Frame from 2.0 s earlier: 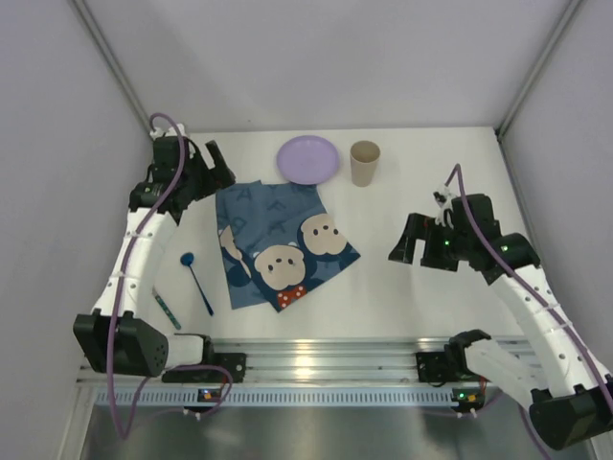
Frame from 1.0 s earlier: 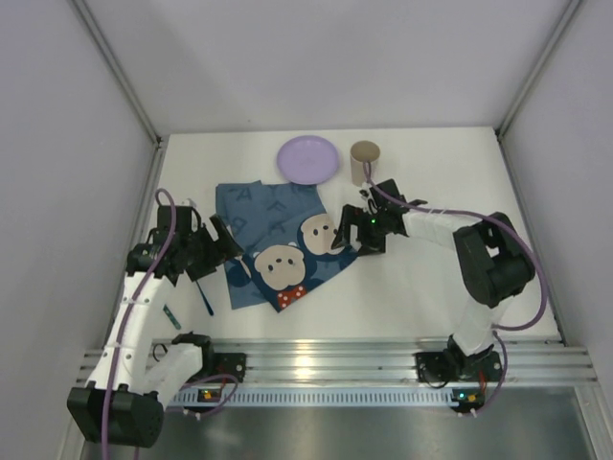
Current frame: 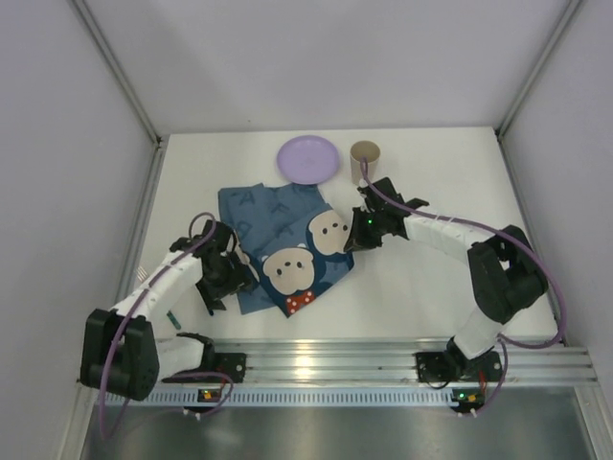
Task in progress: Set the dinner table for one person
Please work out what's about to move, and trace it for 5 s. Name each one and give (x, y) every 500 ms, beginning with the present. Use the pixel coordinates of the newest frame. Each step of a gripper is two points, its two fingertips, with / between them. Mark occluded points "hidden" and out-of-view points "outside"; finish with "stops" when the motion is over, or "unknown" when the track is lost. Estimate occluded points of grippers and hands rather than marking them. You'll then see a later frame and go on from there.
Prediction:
blue cartoon placemat: (284, 248) (288, 250) (332, 255) (335, 263) (336, 268) (336, 268) (336, 268) (337, 270) (338, 270) (339, 261) (339, 257)
robot's left gripper: (225, 307)/(249, 293) (253, 302)/(255, 301) (253, 298)/(253, 298) (234, 308)/(244, 300) (238, 282)/(268, 267) (259, 221)/(284, 213) (280, 217)/(295, 212) (295, 219)/(295, 219) (261, 209)/(261, 209) (240, 203)/(257, 197) (233, 193)/(260, 181)
robot's right gripper: (346, 249)/(346, 249) (353, 254)/(353, 254) (417, 265)/(418, 265) (431, 293)/(440, 298) (411, 254)/(441, 273) (385, 211)/(410, 225) (354, 207)/(376, 217) (361, 220)/(361, 220) (427, 216)/(427, 216) (410, 198)/(424, 207) (408, 203)/(435, 217)

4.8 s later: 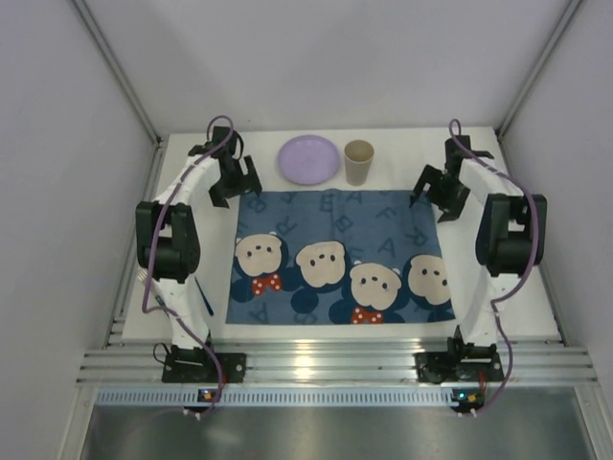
purple plate: (308, 160) (308, 160) (318, 157) (314, 156) (320, 188) (331, 231) (335, 248) (327, 249) stops
beige cup: (358, 162) (358, 162) (360, 163) (361, 163) (363, 164) (366, 164) (386, 146) (405, 199) stops
robot's left gripper: (229, 206)/(257, 195) (251, 173)/(274, 157) (285, 165)/(293, 157) (290, 167)/(290, 167) (286, 172)/(286, 172) (297, 230)/(297, 230) (303, 248)/(303, 248) (283, 251)/(312, 248) (274, 247)/(304, 243) (235, 233)/(267, 225) (185, 277)/(214, 260)
robot's right gripper: (411, 207)/(437, 220) (398, 218)/(428, 230) (410, 231)/(442, 243) (387, 153)/(416, 165) (370, 160)/(393, 170) (376, 170)/(378, 170) (400, 150)/(402, 150) (420, 201)/(421, 202) (416, 204)/(417, 204) (402, 197)/(430, 204) (405, 165)/(437, 175)

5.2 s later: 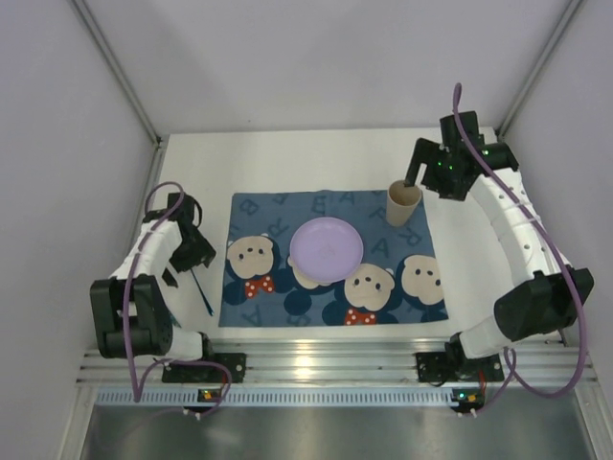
blue spoon: (196, 283) (196, 282) (194, 273) (199, 242) (255, 246) (265, 262) stops
green-handled fork: (159, 298) hidden hidden hidden hidden hidden hidden (159, 298) (156, 293) (169, 278) (192, 210)
robot's left gripper: (177, 285)/(205, 267) (177, 281)/(200, 269) (186, 267)/(186, 267) (194, 218)/(194, 218) (254, 230)/(254, 230) (259, 247)/(270, 245) (169, 262)/(185, 251) (144, 299)/(156, 287) (153, 296)/(162, 287) (159, 290)/(161, 288) (176, 211)/(179, 210)
robot's right gripper: (408, 184)/(440, 194) (412, 207)/(445, 217) (417, 208)/(451, 218) (420, 217)/(453, 227) (424, 220)/(457, 230) (426, 226)/(459, 236) (423, 228)/(456, 236) (409, 232)/(442, 237) (407, 227)/(441, 232) (413, 227)/(446, 232) (396, 206)/(429, 211)

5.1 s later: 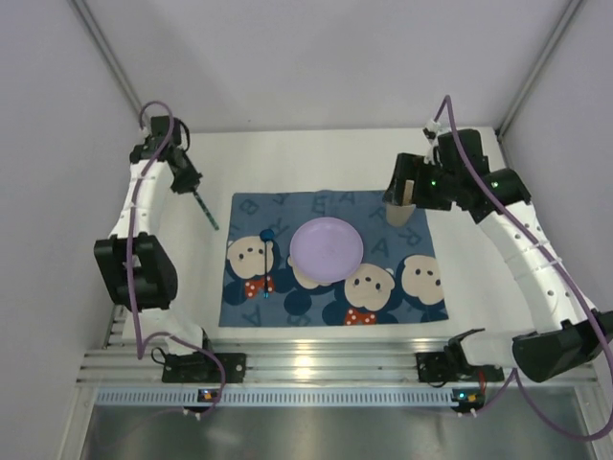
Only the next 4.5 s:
green-handled fork: (197, 196) (308, 202) (319, 195) (334, 200) (364, 213) (387, 239) (384, 254) (381, 261) stops
robot's left gripper: (190, 191)/(193, 189) (303, 192)/(306, 191) (316, 188)/(319, 186) (321, 191)/(324, 190) (293, 211)/(322, 203) (279, 216)/(310, 208) (273, 220)/(304, 212) (271, 225)/(301, 216) (240, 217)/(275, 209) (199, 224)/(236, 214)
robot's right gripper: (384, 198)/(416, 201) (327, 205)/(357, 202) (319, 222)/(345, 220) (325, 225)/(326, 225) (383, 237)/(383, 237) (385, 263)/(385, 263) (373, 274)/(386, 277) (385, 272)/(400, 275) (414, 259)/(446, 262) (434, 282)/(465, 287)

